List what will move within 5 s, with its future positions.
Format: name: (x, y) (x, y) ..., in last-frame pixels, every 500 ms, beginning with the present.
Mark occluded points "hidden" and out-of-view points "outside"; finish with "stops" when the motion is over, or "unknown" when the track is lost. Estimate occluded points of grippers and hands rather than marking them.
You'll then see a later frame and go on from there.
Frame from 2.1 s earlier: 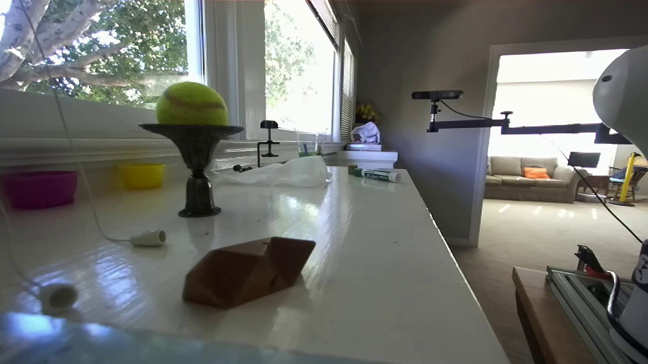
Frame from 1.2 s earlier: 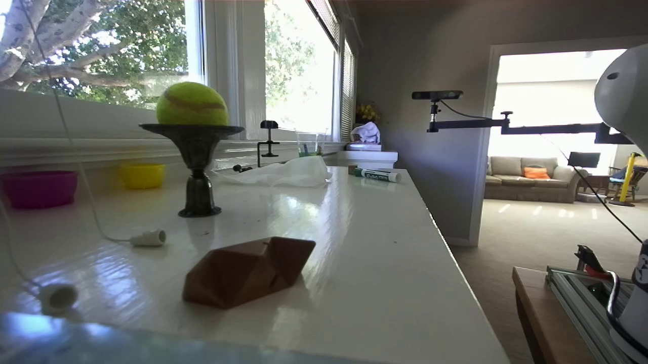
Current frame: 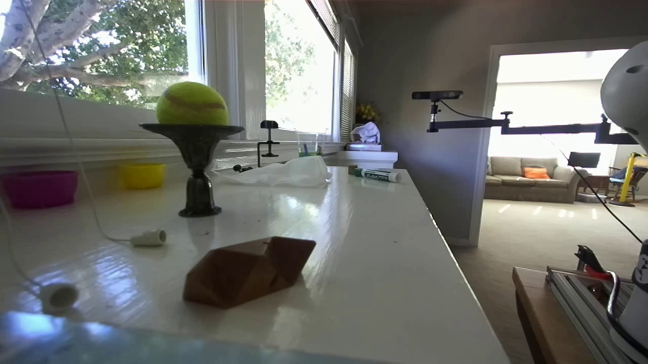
white blind cord tassel: (57, 297) (57, 297) (57, 297) (57, 297) (57, 297) (57, 297) (57, 297) (57, 297) (57, 297) (67, 282) (79, 263)

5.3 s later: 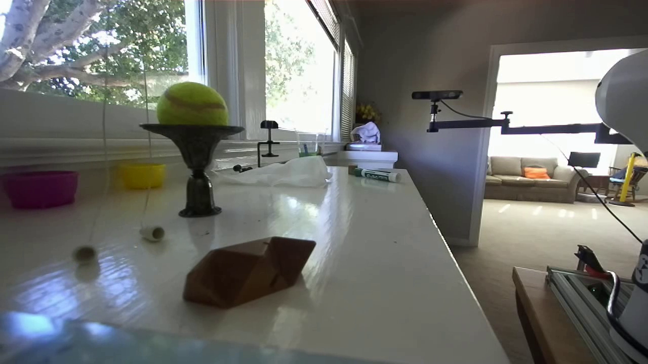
white blind cord tassel: (152, 234) (152, 233) (152, 217) (153, 178) (154, 140) hidden hidden hidden hidden hidden hidden
white blind cord tassel: (85, 254) (84, 254) (93, 235) (116, 188) (139, 142) hidden hidden (3, 180) hidden hidden hidden

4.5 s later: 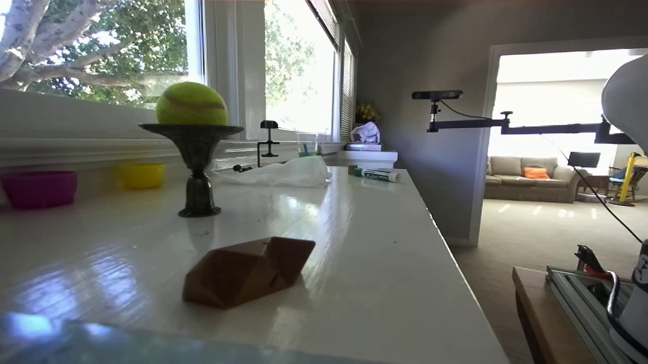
white blind cord tassel: hidden hidden hidden hidden hidden hidden hidden (149, 163) (171, 153) (174, 151) hidden

